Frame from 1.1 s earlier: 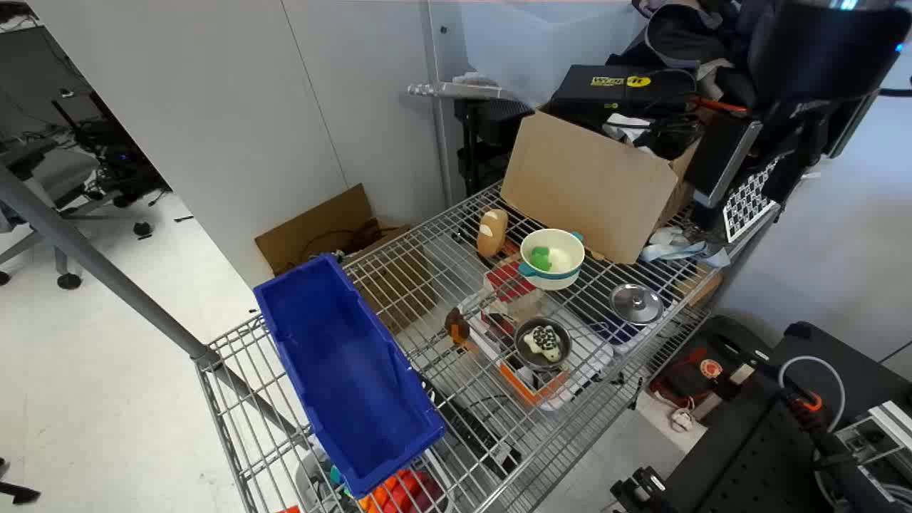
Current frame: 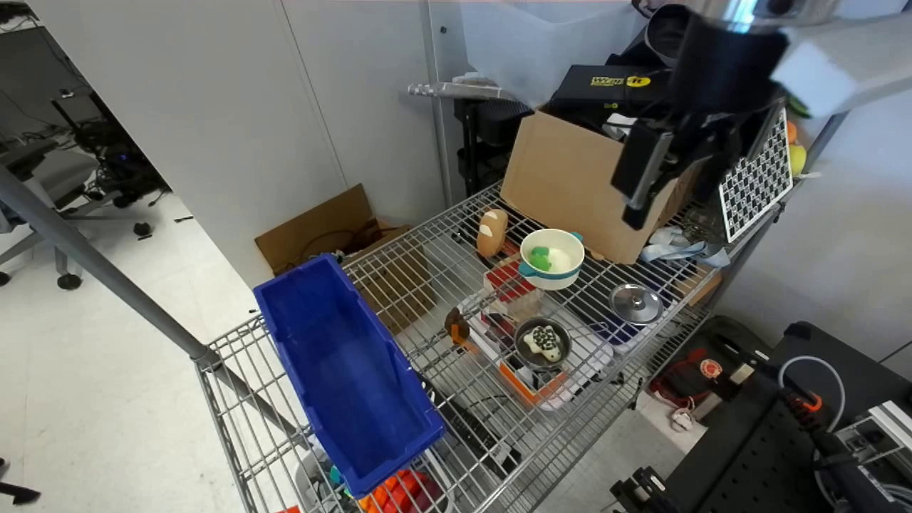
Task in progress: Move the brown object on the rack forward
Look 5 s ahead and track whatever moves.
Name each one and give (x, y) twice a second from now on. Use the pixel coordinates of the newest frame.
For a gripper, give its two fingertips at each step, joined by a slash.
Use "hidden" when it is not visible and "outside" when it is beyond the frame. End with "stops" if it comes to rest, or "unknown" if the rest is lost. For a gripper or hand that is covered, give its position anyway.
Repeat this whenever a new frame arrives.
gripper: (701, 196)/(636, 221) (561, 230)/(506, 252) (510, 282)/(466, 305) (486, 298)/(445, 319) (475, 319)/(450, 332) (458, 322)/(451, 326) (467, 324)/(461, 328) (501, 370)/(495, 375) (538, 417)/(533, 423) (534, 405)/(516, 430) (571, 378)/(536, 426)

